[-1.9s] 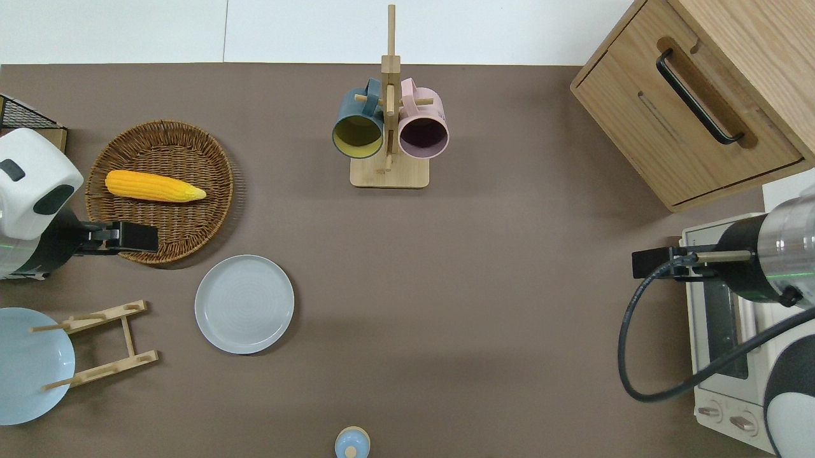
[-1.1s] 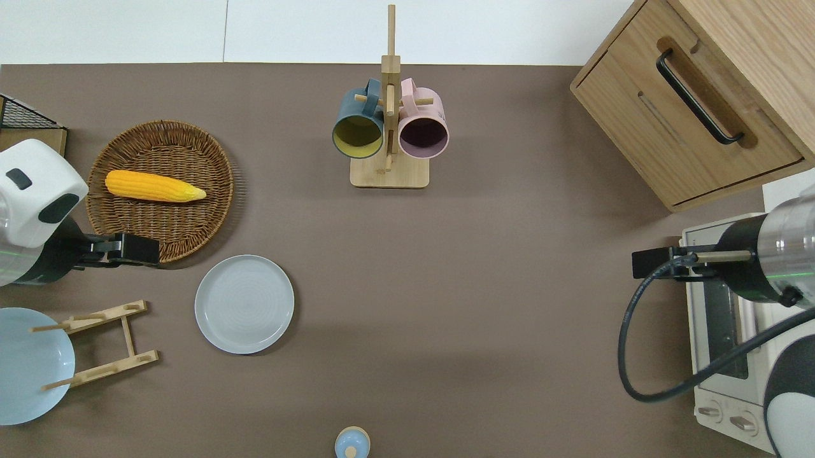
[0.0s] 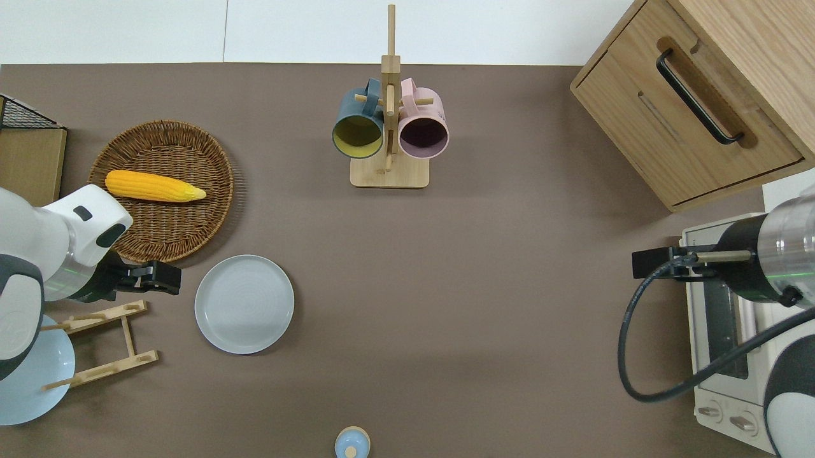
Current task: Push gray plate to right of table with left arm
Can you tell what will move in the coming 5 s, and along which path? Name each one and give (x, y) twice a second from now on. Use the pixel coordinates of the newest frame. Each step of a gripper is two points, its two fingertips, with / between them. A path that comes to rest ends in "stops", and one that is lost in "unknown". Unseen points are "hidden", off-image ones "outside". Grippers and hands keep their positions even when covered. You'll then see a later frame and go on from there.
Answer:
gray plate: (244, 304) (244, 304) (244, 304) (244, 304) (244, 304) (249, 303) (258, 302) (266, 300) (307, 298) (347, 301) (386, 304)
robot's left gripper: (175, 289)/(116, 295) (170, 291)/(117, 295) (189, 296)/(143, 303) (200, 305)/(157, 313) (208, 312)/(173, 320) (210, 315)/(190, 319) (204, 315)/(202, 316) (224, 314)/(223, 314) (269, 314)/(268, 314) (309, 321)/(308, 321) (347, 325)/(346, 326)

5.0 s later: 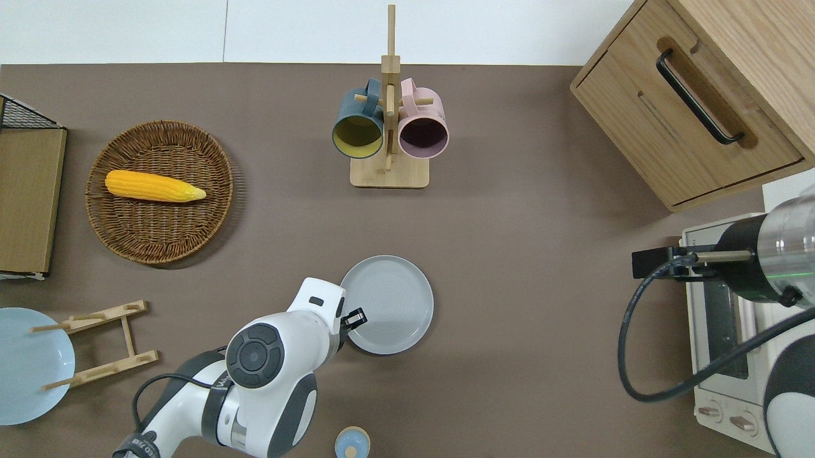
gray plate: (386, 304) (406, 308) (424, 313) (442, 316) (455, 317) (465, 316) stops
robot's left gripper: (347, 325)/(346, 326) (368, 330)/(366, 330) (387, 334)/(385, 335) (407, 339)/(405, 339) (419, 338)/(418, 339) (429, 338)/(427, 339) (439, 335)/(426, 343) (451, 324)/(415, 347) (435, 314)/(396, 338) (398, 305)/(355, 324) (342, 298)/(290, 310)

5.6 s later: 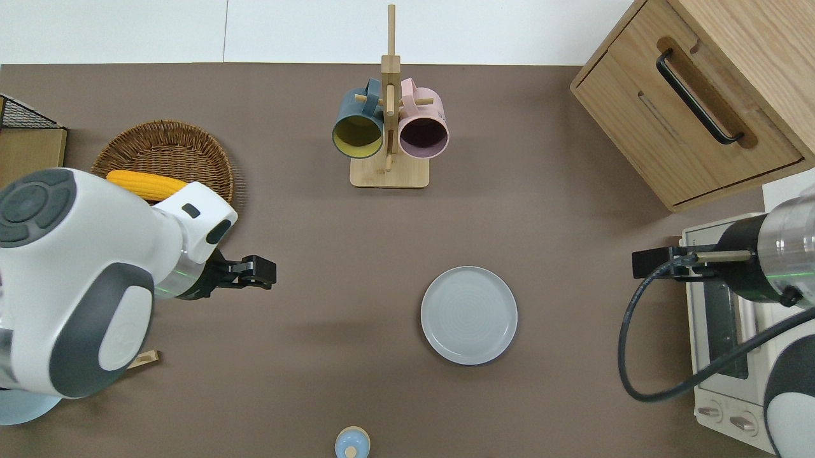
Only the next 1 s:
robot's left gripper: (262, 283)/(206, 291) (194, 280)/(132, 290) (138, 273)/(70, 286)

